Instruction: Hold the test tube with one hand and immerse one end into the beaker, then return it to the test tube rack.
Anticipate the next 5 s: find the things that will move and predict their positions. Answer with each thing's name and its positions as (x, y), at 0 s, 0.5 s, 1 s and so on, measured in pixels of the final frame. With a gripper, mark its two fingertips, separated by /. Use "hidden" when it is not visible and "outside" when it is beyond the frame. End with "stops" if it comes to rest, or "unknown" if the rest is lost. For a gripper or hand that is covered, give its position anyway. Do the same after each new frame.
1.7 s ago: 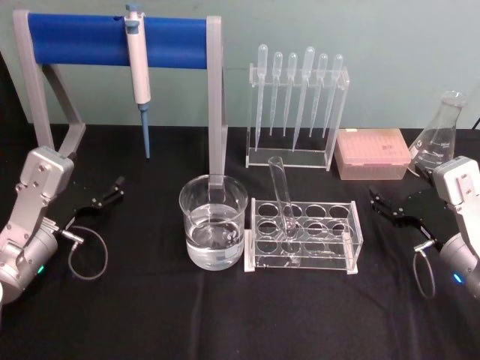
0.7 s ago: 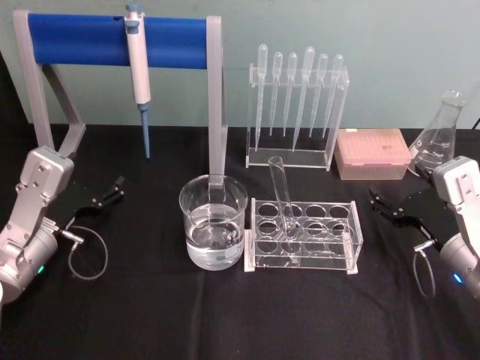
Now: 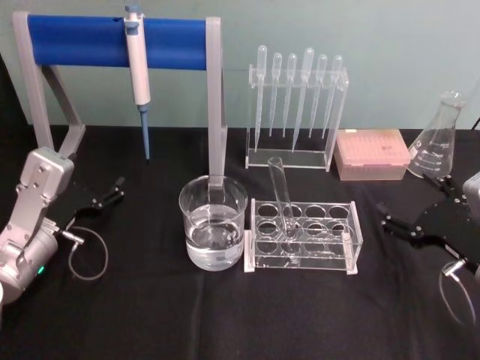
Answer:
glass test tube: (285, 211) (285, 211) (285, 210) (286, 205) (287, 201) (290, 192) (296, 176) (302, 161) stops
robot's right gripper: (382, 210)/(425, 179) (304, 218)/(337, 179) (262, 207)/(293, 171) (266, 198)/(289, 174) (267, 196)/(275, 187) (279, 159)/(288, 151) (290, 139)/(299, 132) stops

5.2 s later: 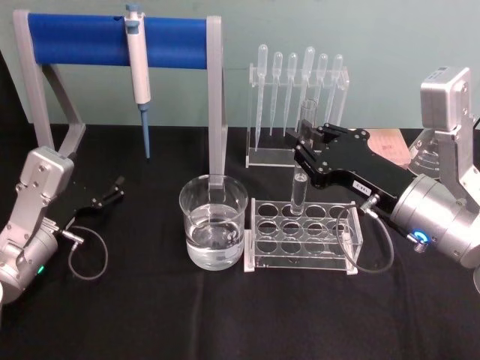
glass test tube: (303, 157) (303, 157) (303, 157) (303, 157) (303, 157) (282, 148) (243, 151) (217, 179) (217, 197) stops
robot's right gripper: (290, 139)/(299, 132) (290, 139)/(299, 131) (290, 139)/(299, 131) (290, 139)/(299, 131) (290, 139)/(299, 132) (282, 133)/(291, 125) (220, 119)/(230, 112) (202, 164)/(211, 156) (204, 181)/(213, 173) stops

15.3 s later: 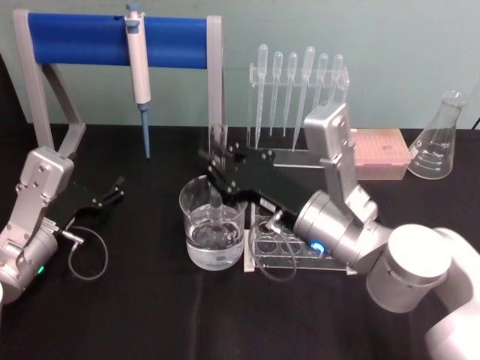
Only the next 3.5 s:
glass test tube: (217, 175) (250, 132) (293, 146) (295, 172) (291, 186) (288, 202) (285, 210) (284, 211)
robot's right gripper: (203, 161)/(212, 153) (234, 93)/(245, 84) (287, 132)/(297, 124) (281, 153)/(291, 146) (277, 166)/(286, 160) (273, 184)/(282, 177) (265, 195)/(283, 179) (305, 218)/(342, 186)

